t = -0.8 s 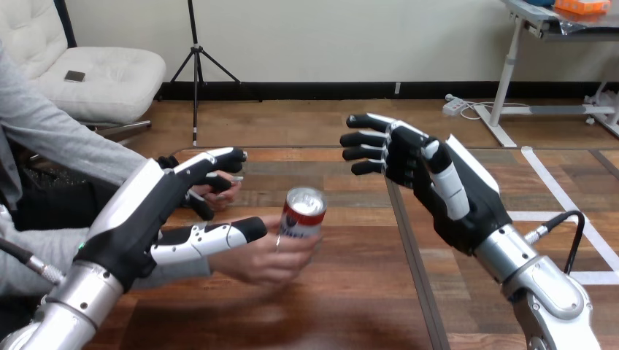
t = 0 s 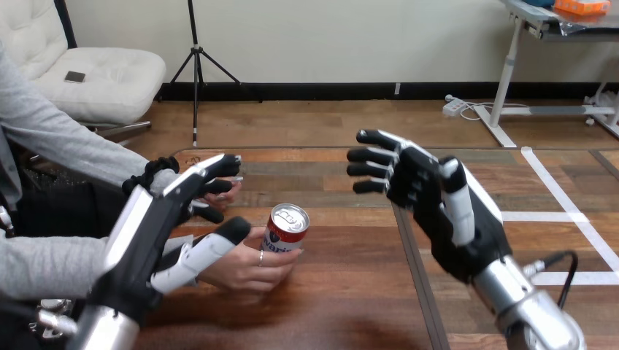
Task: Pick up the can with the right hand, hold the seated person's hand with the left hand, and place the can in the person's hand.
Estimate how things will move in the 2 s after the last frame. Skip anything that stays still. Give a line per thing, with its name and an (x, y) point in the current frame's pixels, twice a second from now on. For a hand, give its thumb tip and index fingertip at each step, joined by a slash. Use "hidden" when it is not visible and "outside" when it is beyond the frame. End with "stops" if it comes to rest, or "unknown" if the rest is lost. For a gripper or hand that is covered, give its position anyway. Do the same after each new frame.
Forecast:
red and white drink can: (284, 238) (276, 236) (267, 239) stops
left robot hand: (247, 223)/(239, 158) (212, 221)/(216, 169) (199, 219)/(205, 163) (194, 222)/(208, 161) (190, 225)/(211, 160)
right robot hand: (446, 160)/(358, 135) (465, 181)/(370, 148) (492, 188)/(390, 148) (492, 197)/(391, 159) (492, 206)/(393, 169)
person's right hand with ring: (269, 230)/(302, 251) (260, 227)/(295, 247) (251, 234)/(285, 247) stops
person's left hand with scrunchie: (242, 179)/(231, 192) (242, 179)/(224, 195) (242, 179)/(221, 196) stops

